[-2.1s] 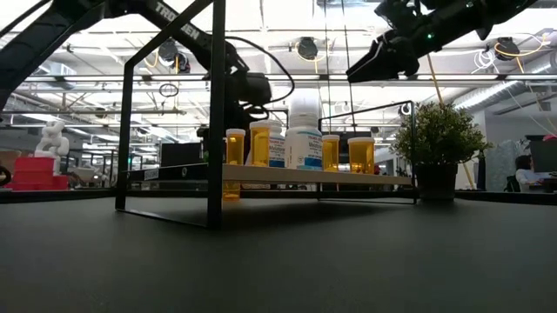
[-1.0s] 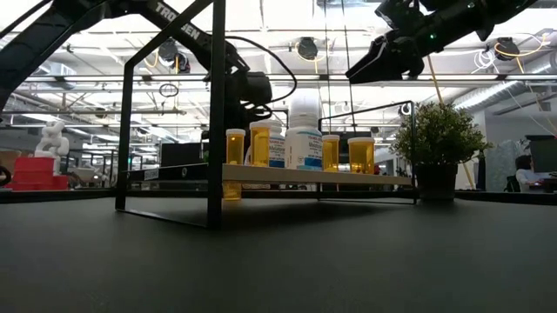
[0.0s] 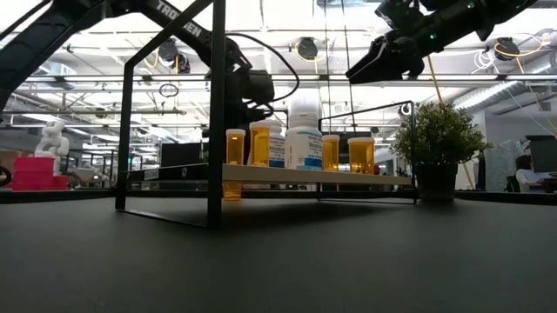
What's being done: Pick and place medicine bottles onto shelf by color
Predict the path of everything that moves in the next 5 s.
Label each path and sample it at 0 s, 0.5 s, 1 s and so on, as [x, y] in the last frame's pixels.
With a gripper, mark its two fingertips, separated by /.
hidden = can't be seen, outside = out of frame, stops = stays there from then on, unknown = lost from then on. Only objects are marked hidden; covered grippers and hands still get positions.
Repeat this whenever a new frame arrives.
short amber pill bottle: [231, 181] [231, 181] [231, 181] [231, 181] [231, 181] [231, 181] [231, 181] [232, 181] [224, 170] [213, 138] [201, 86]
left gripper: [232, 167]/[226, 170] [233, 159]/[226, 163] [231, 164]/[225, 167] [229, 161]/[224, 164] [226, 168]/[221, 170] [231, 172]/[225, 174] [231, 173]/[226, 175] [235, 172]/[230, 173] [227, 161]/[221, 161] [216, 127]/[209, 127] [206, 69]/[193, 71]

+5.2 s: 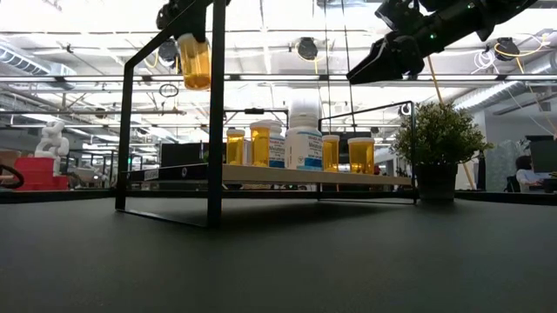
short amber pill bottle: [195, 62] [202, 59] [204, 104] [197, 124] [189, 139] stops
left gripper: [201, 43]/[185, 45] [209, 39]/[192, 42] [214, 86]/[196, 88] [208, 109]/[189, 109] [201, 128]/[180, 126] outside outside outside outside outside outside
right gripper: [346, 75]/[351, 83] [346, 73]/[350, 81] [346, 73]/[350, 81] [346, 74]/[350, 82] [346, 75]/[351, 82] [353, 59]/[353, 68] [360, 40]/[355, 50] [380, 15]/[375, 22] [400, 5]/[397, 11] [407, 11]/[403, 17] [407, 16]/[403, 22]

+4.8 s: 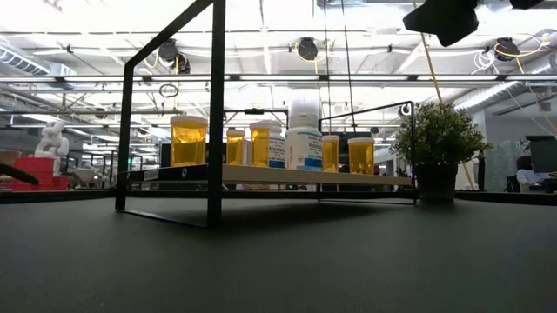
right gripper: [407, 16]/[403, 22] [407, 16]/[403, 22] [398, 13]/[394, 19] [374, 8]/[370, 14] [359, 4]/[356, 10] outside outside outside outside outside outside

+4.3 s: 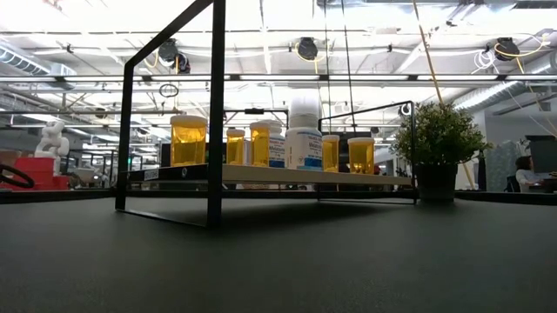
right gripper: outside outside outside outside [404, 0]/[401, 0] [401, 0]/[399, 0] [398, 0]/[396, 0] [398, 0]/[396, 0] [415, 0]/[413, 0] [434, 0]/[430, 0] [418, 0]/[410, 0]

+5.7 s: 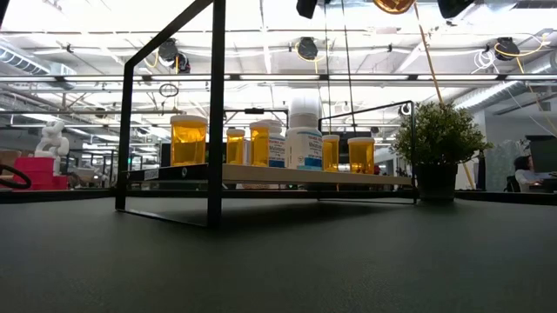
large amber pill bottle: [393, 1] [393, 0] hidden [270, 24] [265, 56] [242, 117] [232, 131] [225, 133] stops
right gripper: [396, 0]/[383, 0] [397, 0]/[384, 0] outside [274, 0]/[267, 14] [263, 25]/[264, 43] [235, 90]/[240, 102] [222, 101]/[225, 113] [218, 103]/[220, 111] [249, 65]/[248, 73] [279, 27]/[276, 34] [297, 4]/[293, 10]

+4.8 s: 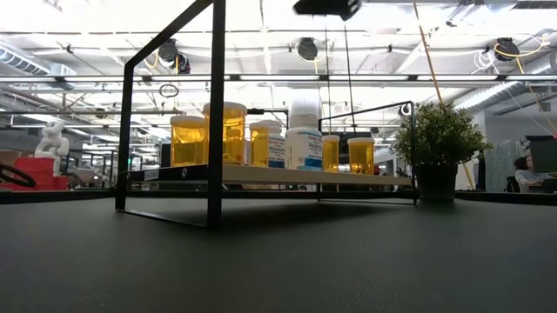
left gripper: outside outside [198, 0]/[193, 0] [163, 23]/[159, 28] [158, 33]/[155, 37] [154, 42]/[151, 46] [150, 51]/[147, 56] [150, 51]/[147, 56] [148, 48]/[145, 52] [135, 45]/[133, 49] [131, 54]/[129, 59]
right gripper: [297, 4]/[293, 10] outside [431, 27]/[446, 48] [441, 76]/[454, 90] [448, 68]/[457, 88] [455, 60]/[460, 87] [462, 52]/[463, 85] [445, 65]/[455, 91] [435, 72]/[455, 97] [433, 71]/[456, 100] [433, 69]/[456, 102]

